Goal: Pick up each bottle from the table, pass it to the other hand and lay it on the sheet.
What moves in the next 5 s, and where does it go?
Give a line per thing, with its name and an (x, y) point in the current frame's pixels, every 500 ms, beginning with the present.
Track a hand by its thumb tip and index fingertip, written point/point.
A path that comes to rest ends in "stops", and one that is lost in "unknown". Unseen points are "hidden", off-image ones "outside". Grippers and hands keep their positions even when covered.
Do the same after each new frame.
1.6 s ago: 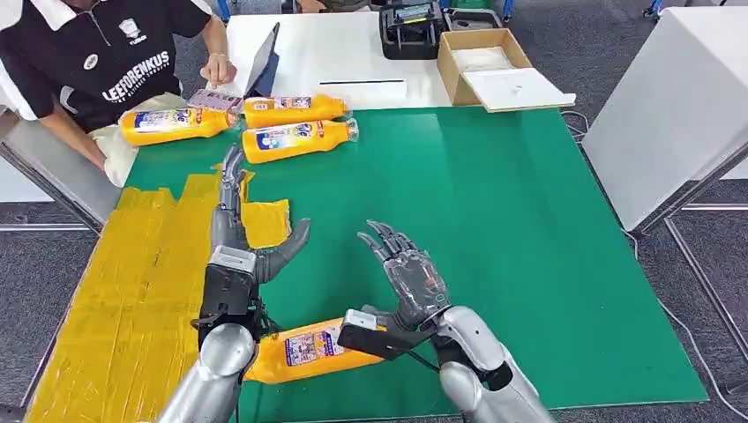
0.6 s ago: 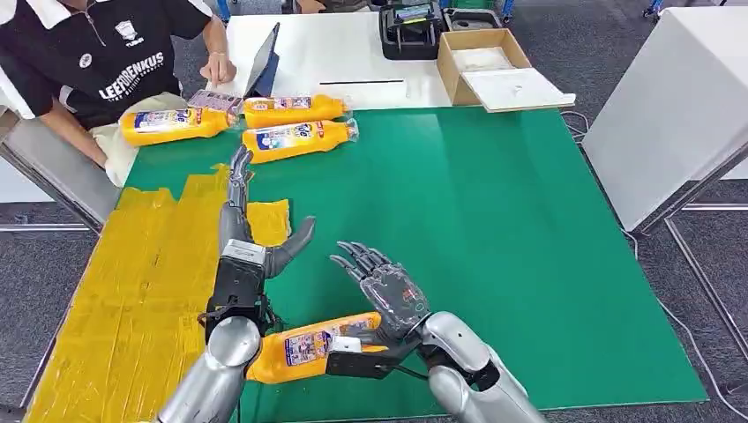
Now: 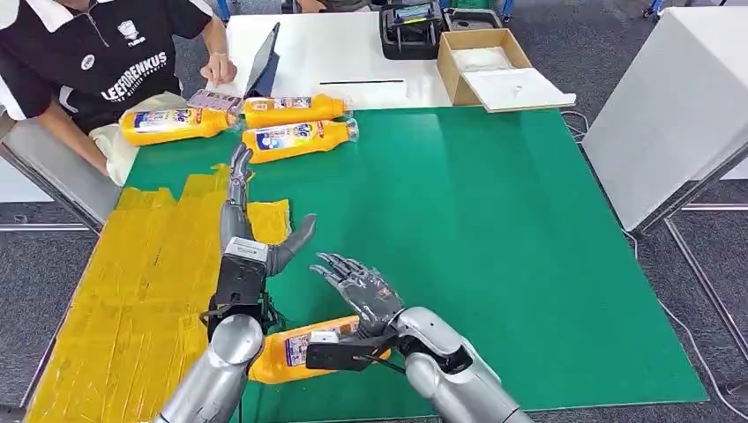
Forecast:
orange juice bottle: (311, 349) (311, 349) (311, 349) (310, 348) (309, 344) (312, 333) (317, 325) (324, 320) (340, 316) (349, 308) (372, 287)
left robot hand: (313, 215)/(247, 145) (313, 214)/(247, 145) (315, 211)/(248, 142) (319, 201)/(252, 131) (315, 196)/(247, 128) (311, 190)/(241, 120) (307, 189)/(236, 120) (302, 189)/(229, 123) (300, 196)/(229, 130) (304, 197)/(233, 130) (303, 217)/(240, 149)
right robot hand: (338, 337)/(311, 268) (331, 338)/(301, 271) (321, 345)/(289, 283) (301, 368)/(275, 316) (308, 360)/(289, 311) (320, 348)/(305, 297) (327, 342)/(311, 292) (333, 338)/(318, 289) (362, 335)/(355, 282) (370, 334)/(366, 284) (387, 321)/(394, 270)
human hand on the right: (203, 74)/(215, 85) (203, 74)/(215, 85) (203, 74)/(215, 85) (206, 75)/(217, 91) (212, 78)/(225, 92) stops

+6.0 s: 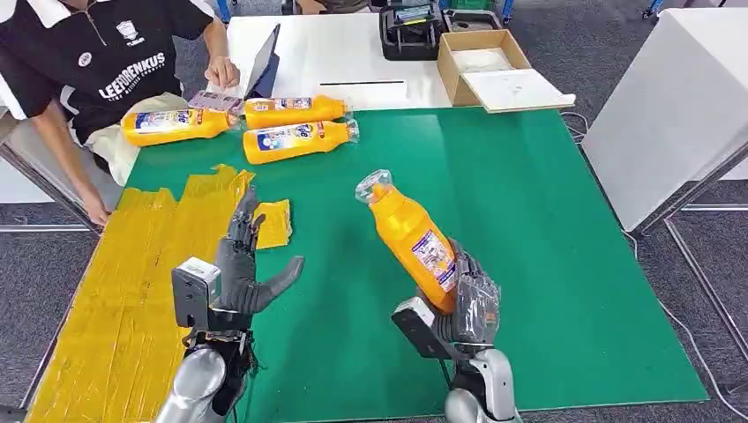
orange juice bottle: (416, 244) (407, 232) (399, 220) (379, 213) (331, 226) (303, 237) (293, 241) (291, 243) (289, 247) (264, 251) (206, 249)
left robot hand: (300, 257)/(254, 187) (314, 255)/(278, 185) (328, 253)/(303, 184) (339, 251)/(322, 183) (339, 247)/(318, 182) (328, 245)/(308, 182) (319, 245)/(299, 184) (315, 245)/(295, 194) (314, 249)/(295, 211) (295, 252)/(271, 215) (245, 247)/(208, 213)
right robot hand: (420, 294)/(451, 241) (412, 283)/(445, 229) (405, 272)/(439, 217) (388, 265)/(421, 208) (349, 274)/(372, 213) (327, 282)/(342, 220) (317, 286)/(328, 223) (313, 288)/(324, 225) (311, 293)/(324, 230) (327, 319)/(353, 245) (369, 373)/(423, 268)

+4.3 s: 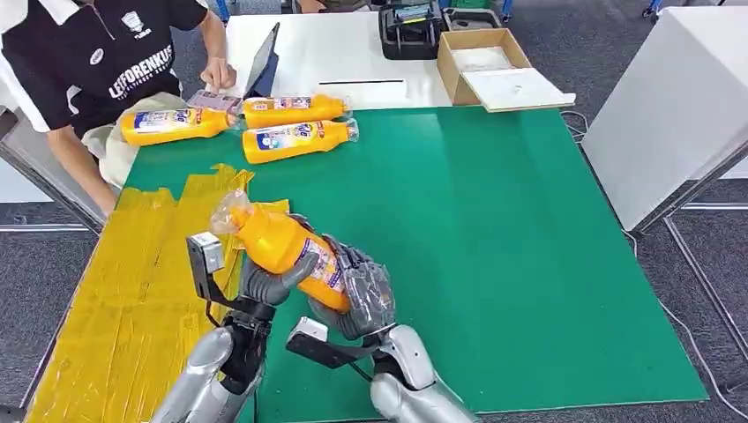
orange juice bottle: (288, 251) (229, 250) (188, 256) (188, 267) (208, 267) (229, 267) (240, 254) (250, 235) (255, 226) (256, 226) (188, 178)
left robot hand: (314, 255)/(297, 216) (265, 249)/(233, 214) (222, 267)/(200, 222) (211, 298)/(216, 237) (232, 296)/(237, 240) (252, 294)/(259, 243) (262, 281)/(259, 229) (253, 295)/(247, 241) (260, 333)/(217, 258) (293, 390)/(246, 279) (340, 403)/(310, 272)
right robot hand: (310, 297)/(325, 236) (352, 352)/(395, 259) (389, 383)/(447, 272) (406, 378)/(464, 269) (409, 368)/(466, 262) (411, 358)/(468, 255) (404, 357)/(458, 254) (402, 354)/(457, 256) (422, 347)/(498, 254) (418, 342)/(505, 240) (420, 341)/(508, 241)
human hand on the left: outside outside outside outside outside outside outside outside (97, 238)/(88, 250) (197, 198)/(176, 230) (150, 154)/(149, 193)

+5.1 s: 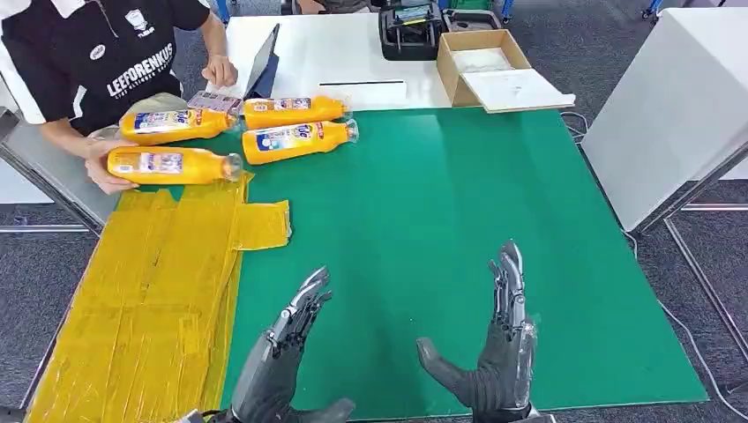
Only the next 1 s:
left robot hand: (349, 403)/(324, 269) (345, 371)/(313, 248) (335, 348)/(297, 235)
right robot hand: (421, 341)/(510, 242) (414, 342)/(500, 239) (407, 347)/(489, 240)
human hand on the left: (132, 145)/(137, 185) (102, 138)/(105, 173) (162, 96)/(170, 116)

